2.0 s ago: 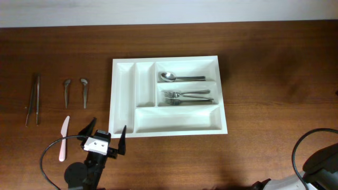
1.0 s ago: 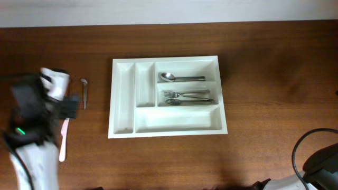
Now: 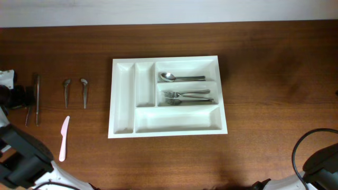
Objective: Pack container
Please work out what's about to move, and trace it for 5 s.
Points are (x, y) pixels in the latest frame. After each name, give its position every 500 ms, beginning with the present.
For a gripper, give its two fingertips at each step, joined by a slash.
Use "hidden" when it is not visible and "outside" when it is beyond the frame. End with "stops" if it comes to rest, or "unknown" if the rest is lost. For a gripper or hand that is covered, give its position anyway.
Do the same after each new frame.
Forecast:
metal tongs: (34, 100) (34, 100) (34, 100) (34, 100) (34, 100) (34, 100) (34, 100) (34, 100) (36, 99) (40, 96) (61, 69)
robot's left gripper: (9, 110)/(37, 103) (8, 104)/(34, 95) (12, 104)/(37, 96) (4, 91)/(30, 86) (14, 98)/(39, 93) (19, 103)/(43, 98) (23, 103)/(47, 99) (25, 105)/(49, 101) (33, 104)/(41, 102) (40, 101)/(41, 101) (61, 69)/(63, 69)

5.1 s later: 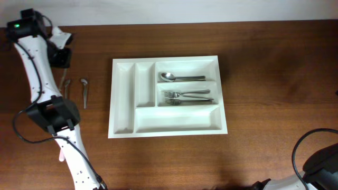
metal tongs: (66, 63) (118, 44) (165, 75) (174, 103) (176, 114) (183, 120) (184, 123) (180, 121) (175, 119) stops
robot's left gripper: (70, 65)/(71, 65) (120, 49)/(122, 50) (182, 73)/(183, 75) (166, 110)/(167, 112) (171, 116)/(171, 118) (181, 121)/(181, 123) (179, 125)/(180, 128) (173, 116)/(174, 122) (172, 114)/(173, 122) (173, 114)/(175, 123) (176, 88)/(183, 110)

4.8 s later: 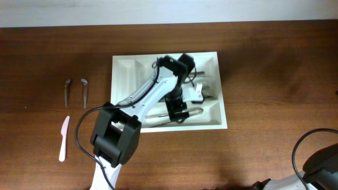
robot's left gripper: (174, 101)/(181, 122) (169, 74)/(180, 97) (116, 48)/(142, 57) (82, 56)/(109, 57) (82, 75)/(107, 73) (68, 86)/(93, 81) (72, 90)/(96, 85) (73, 90)/(97, 86) (74, 92)/(98, 88) (77, 96)/(100, 92) (83, 94)/(94, 91)

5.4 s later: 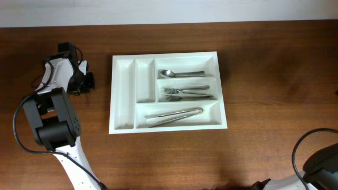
small metal spoon: (87, 93) (91, 88) (112, 77) (127, 75) (123, 77) (127, 80) stops
robot's left gripper: (87, 92)/(88, 91) (87, 91)/(87, 91) (119, 74)/(119, 74) (125, 73)/(125, 73) (119, 75)/(120, 75) (111, 74)/(125, 73) (60, 81)/(83, 79) (43, 82)/(70, 79) (47, 84)/(73, 79) (49, 92)/(73, 87) (46, 92)/(71, 87)

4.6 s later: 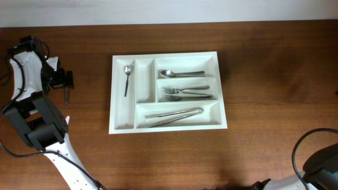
small metal spoon: (67, 93) (67, 93) (67, 93) (67, 93) (67, 93) (67, 93) (67, 92) (68, 92) (69, 89) (92, 87) (117, 82)
robot's left gripper: (49, 93)/(73, 87) (46, 92)/(71, 87) (48, 92)/(73, 87) (54, 95)/(77, 91) (56, 94)/(77, 90) (58, 95)/(79, 91) (66, 93)/(72, 92) (69, 93)/(70, 93) (71, 89)/(72, 88) (94, 86)/(96, 86) (119, 81)/(120, 81)

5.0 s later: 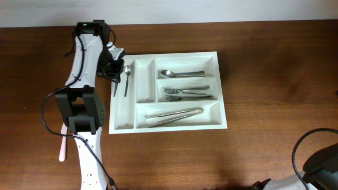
small metal spoon: (117, 82) (126, 87) stops
robot's left gripper: (119, 81)/(120, 81) (121, 81)/(129, 81) (108, 77)/(126, 76) (77, 74)/(97, 69) (71, 103)/(95, 98) (75, 144)/(100, 137) (70, 130)/(95, 125) (51, 123)/(80, 118) (43, 133)/(71, 127) (49, 135)/(76, 130) (42, 139)/(71, 136)

